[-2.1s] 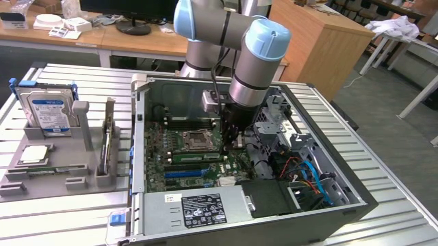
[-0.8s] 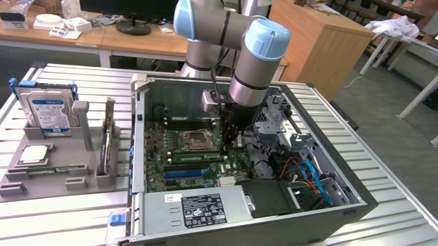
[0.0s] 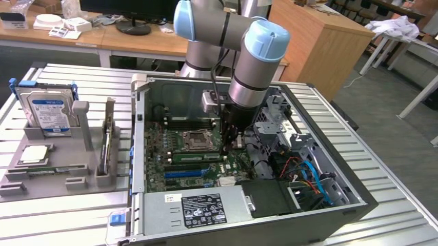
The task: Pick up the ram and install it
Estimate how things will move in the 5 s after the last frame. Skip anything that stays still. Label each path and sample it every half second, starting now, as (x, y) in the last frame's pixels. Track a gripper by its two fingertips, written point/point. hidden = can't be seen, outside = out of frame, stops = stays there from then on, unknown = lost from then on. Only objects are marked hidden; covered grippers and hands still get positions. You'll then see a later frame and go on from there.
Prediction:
gripper: (222, 155)/(222, 155) (222, 155)/(222, 155) (222, 155)/(222, 155) (222, 155)/(222, 155) (223, 151)/(223, 151) (223, 151)/(223, 151) (222, 151)/(222, 152) (220, 151)/(220, 152) (217, 151)/(217, 152) (214, 152)/(214, 152) (210, 152)/(210, 152)

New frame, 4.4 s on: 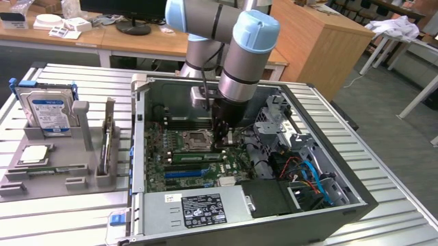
gripper: (215, 152)/(215, 152) (211, 152)/(211, 152) (208, 152)/(208, 152) (205, 152)/(205, 152) (201, 152)/(202, 152) (199, 152)/(199, 152) (196, 152)/(196, 152) (193, 152)/(193, 152) (190, 152)/(191, 152) stops

